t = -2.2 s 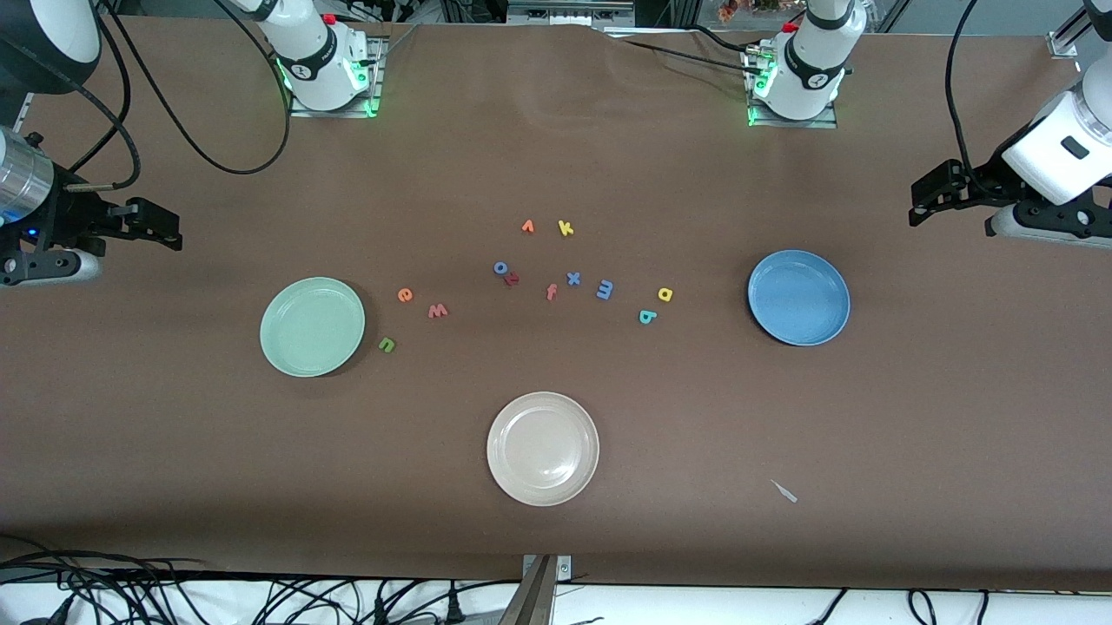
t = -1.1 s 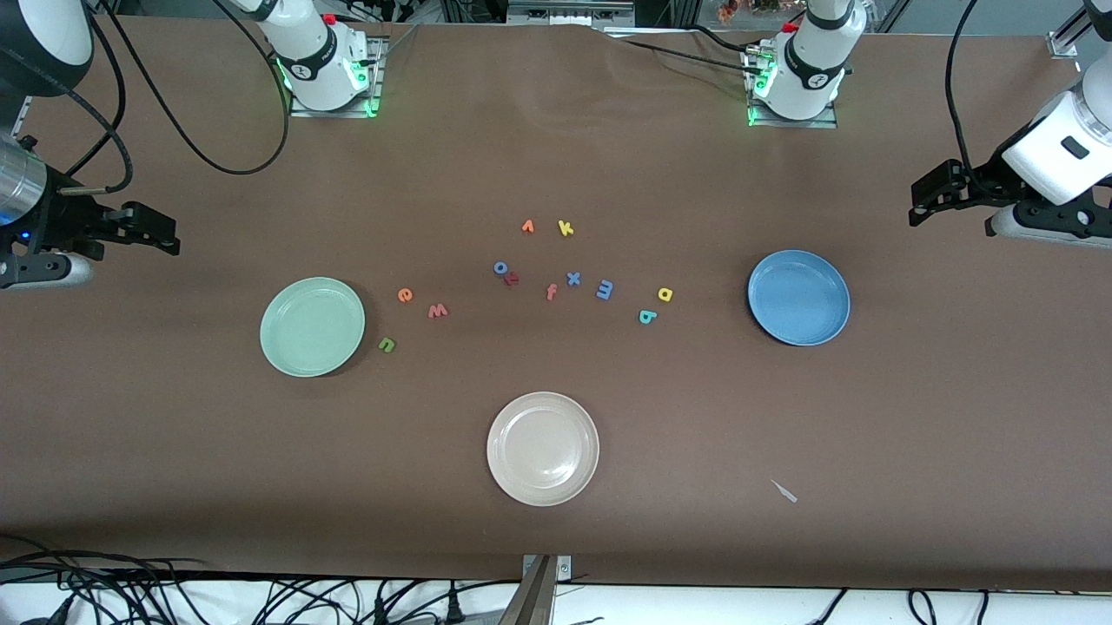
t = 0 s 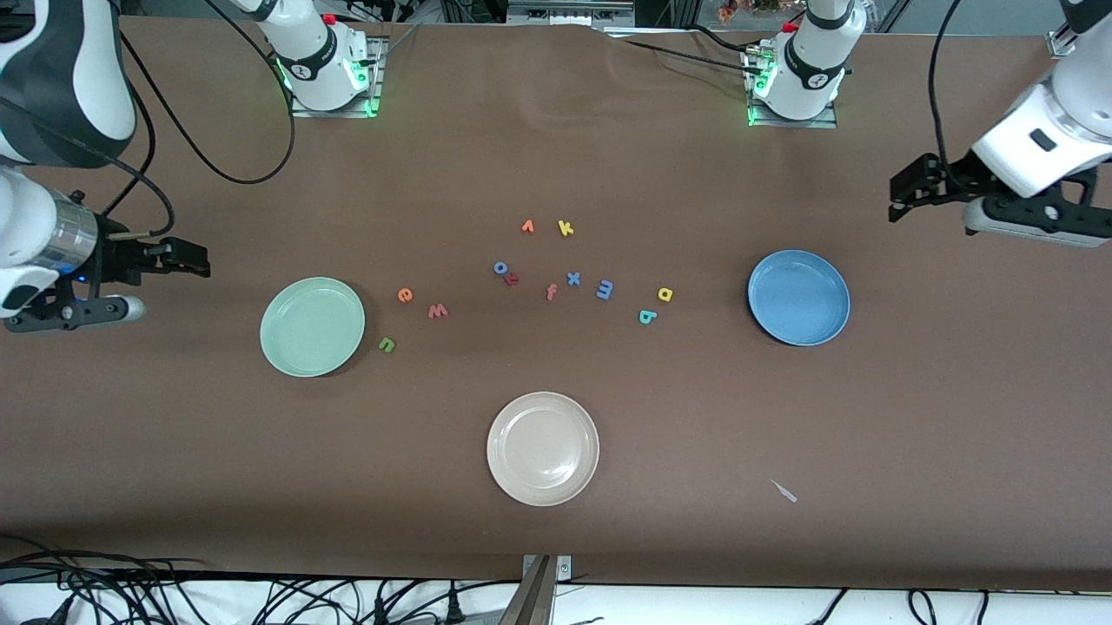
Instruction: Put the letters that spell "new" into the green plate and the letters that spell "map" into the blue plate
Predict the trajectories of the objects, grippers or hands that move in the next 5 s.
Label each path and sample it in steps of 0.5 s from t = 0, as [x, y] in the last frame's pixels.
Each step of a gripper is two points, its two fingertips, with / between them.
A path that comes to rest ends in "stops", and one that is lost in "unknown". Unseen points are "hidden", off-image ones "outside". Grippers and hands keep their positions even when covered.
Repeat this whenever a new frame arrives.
yellow letter a: [665, 293] [665, 293] [665, 293] hidden hidden hidden hidden hidden hidden [798, 323] [798, 323]
robot's left gripper: [894, 213]/[965, 225] [771, 223]/[829, 246] [701, 244]/[751, 270] [658, 265]/[703, 285] [646, 287]/[689, 304] [644, 284]/[681, 298] [655, 290]/[674, 297] [672, 300]/[684, 305] [739, 297]/[752, 305] [801, 299]/[814, 308] [750, 288]/[785, 320]
robot's right gripper: [142, 279]/[206, 271] [158, 290]/[219, 276] [193, 302]/[253, 283] [221, 323]/[278, 306] [321, 357]/[372, 351] [350, 363]/[395, 364] [377, 348]/[418, 357] [377, 342]/[416, 352] [378, 339]/[410, 347] [385, 341]/[398, 344] [370, 341]/[382, 343]

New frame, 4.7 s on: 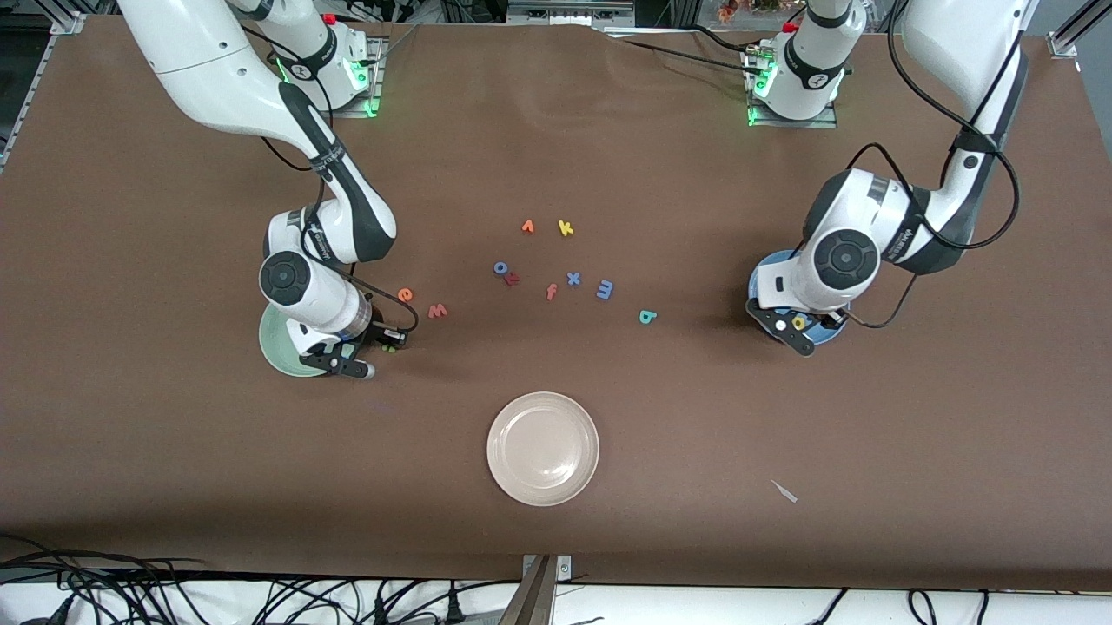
green letter n: [386, 345] hidden hidden hidden [316, 328] stops
orange letter e: [405, 295] [405, 295] [405, 295] [405, 295] hidden [405, 295] [403, 296] [391, 299] [367, 299] [343, 299] [321, 299]
teal letter p: [646, 316] [646, 316] [646, 316] [646, 316] [646, 316] [646, 316] hidden hidden hidden hidden [782, 297]
robot's left gripper: [787, 293]/[811, 313] [710, 284]/[746, 320] [634, 280]/[665, 315] [630, 289]/[654, 324] [636, 296]/[655, 329] [643, 309]/[650, 321] [681, 320]/[689, 332] [758, 296]/[767, 308] [765, 277]/[782, 300] [680, 252]/[703, 293] [617, 259]/[652, 289]
robot's right gripper: [385, 342]/[397, 345] [338, 334]/[351, 336] [295, 314]/[316, 316] [360, 304]/[394, 312] [391, 293]/[424, 299] [391, 289]/[423, 293] [394, 293]/[409, 295] [377, 296]/[391, 297] [295, 301]/[316, 301] [321, 296]/[362, 302] [393, 309]/[432, 317]

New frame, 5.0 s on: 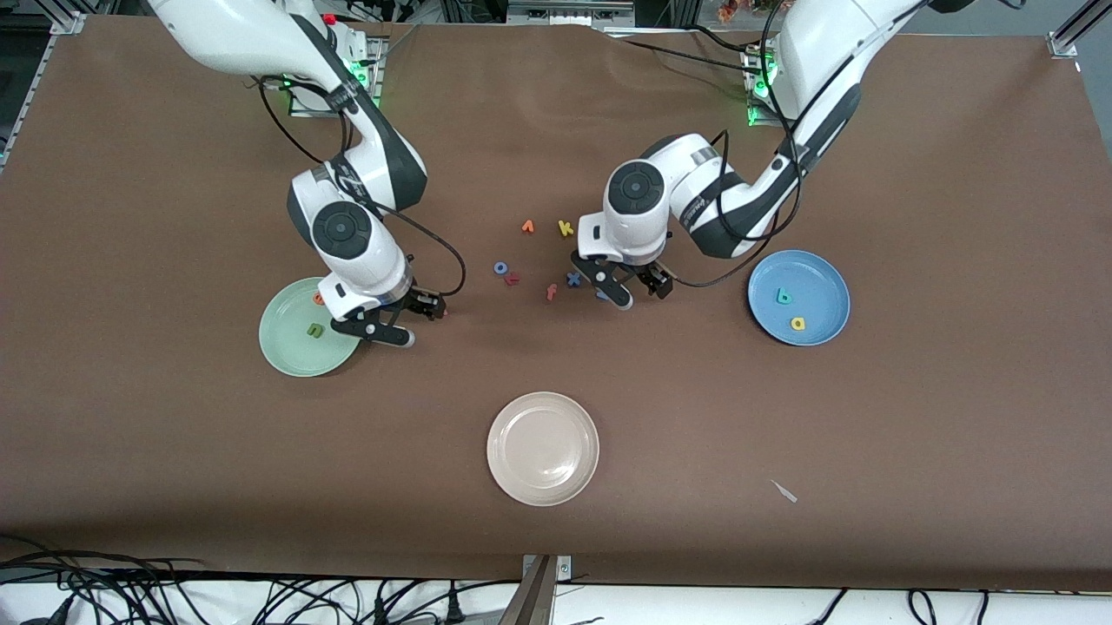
red letter w: hidden hidden [438, 311] [437, 311] [425, 313] [378, 321] [332, 330] stops
blue letter m: [605, 290] hidden hidden hidden hidden hidden hidden hidden [771, 311] stops
robot's left gripper: [620, 257]/[654, 288] [590, 270]/[629, 288] [592, 278]/[627, 296] [602, 288]/[616, 295] [651, 303]/[662, 310] [759, 307]/[769, 316] [776, 285]/[795, 308] [759, 281]/[802, 318] [770, 261]/[824, 299] [860, 266]/[927, 289] [870, 226]/[939, 237]
robot's right gripper: [391, 306]/[430, 315] [410, 317]/[447, 326] [418, 309]/[452, 317] [427, 309]/[444, 314] [423, 309]/[440, 313] [315, 310]/[337, 311] [292, 302]/[344, 305] [252, 275]/[312, 278] [116, 209]/[186, 205] stops

